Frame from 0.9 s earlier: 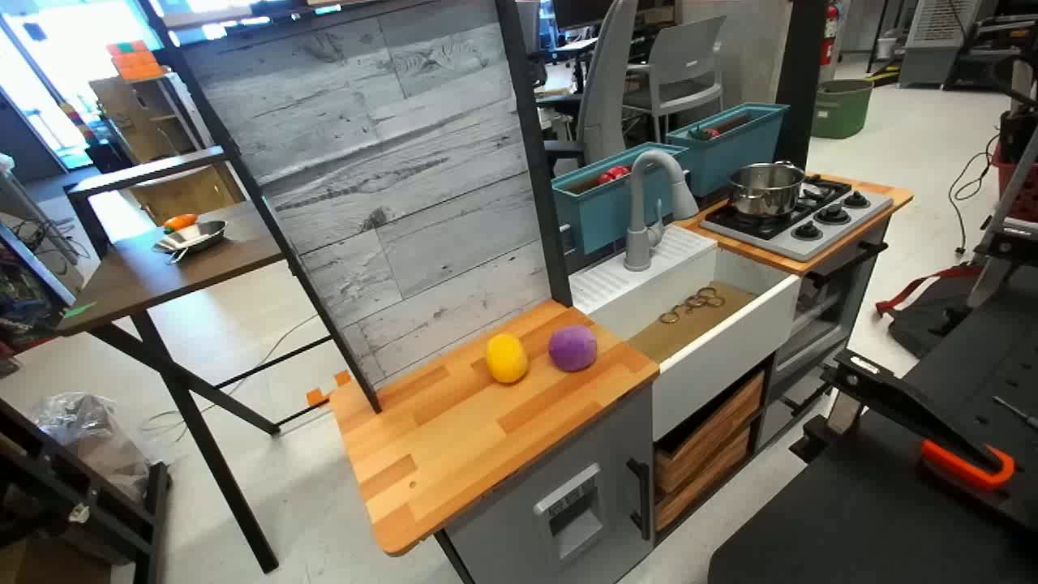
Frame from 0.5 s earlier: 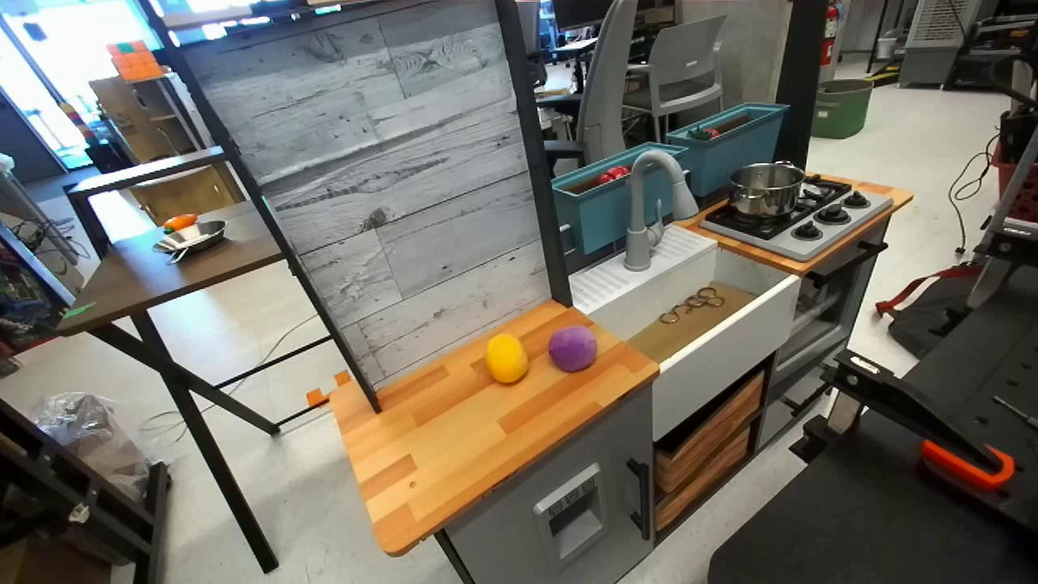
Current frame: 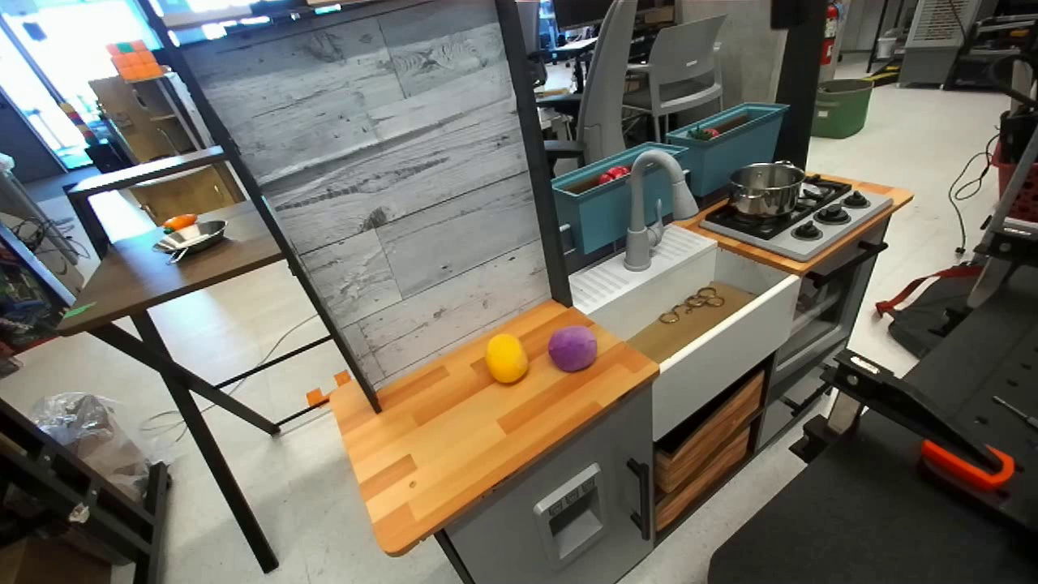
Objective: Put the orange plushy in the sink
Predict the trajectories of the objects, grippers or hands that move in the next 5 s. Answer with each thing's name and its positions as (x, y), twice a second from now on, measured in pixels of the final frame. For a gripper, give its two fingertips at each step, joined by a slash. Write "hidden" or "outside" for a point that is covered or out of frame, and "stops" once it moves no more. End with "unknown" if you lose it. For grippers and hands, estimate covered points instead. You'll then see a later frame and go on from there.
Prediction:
orange-yellow plush fruit: (506, 359) (506, 359) (506, 359) (506, 359) (506, 359) (506, 359) (506, 359) (506, 356) (483, 337) (502, 296) (520, 255)
gripper: outside/(794, 26) (692, 151)/(603, 195) (583, 225)/(514, 264) (546, 289)/(480, 313) (535, 331)/(472, 349) (550, 350)/(492, 369) (522, 346)/(467, 365) (527, 358)/(501, 369) (497, 342)/(484, 348) (444, 299)/(430, 305) (519, 256)/(504, 264)

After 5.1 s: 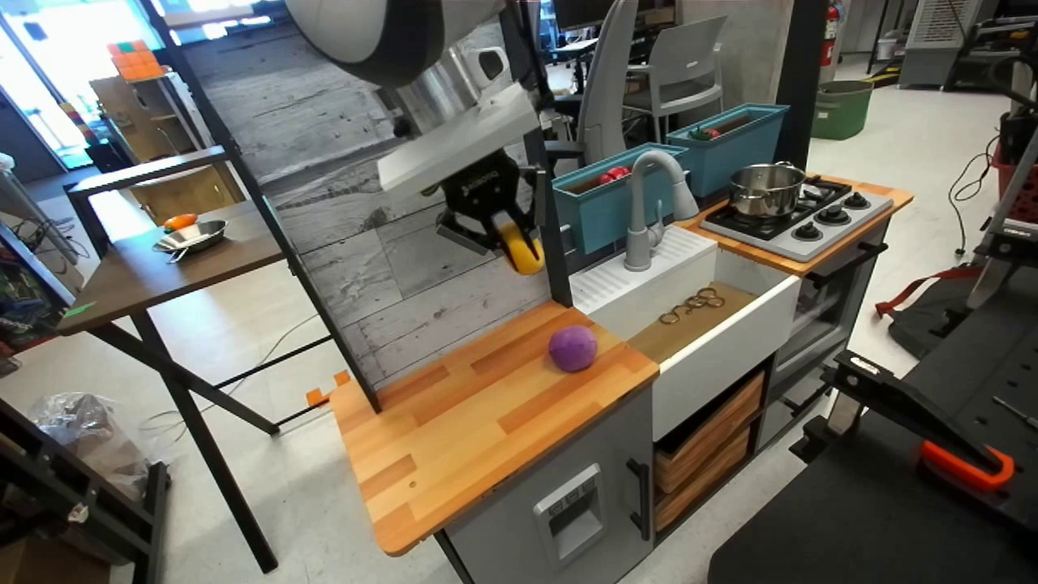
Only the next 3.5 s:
orange-yellow plush fruit: (522, 250) (616, 261) (710, 272) (757, 283) (711, 295) (686, 316) (670, 332) (644, 328)
gripper: (535, 255)/(520, 263) (674, 258)/(658, 267) (787, 291)/(769, 298) (775, 283)/(759, 288) (722, 297)/(708, 301) (695, 325)/(682, 328) (693, 335)/(670, 343) (669, 302)/(620, 320)

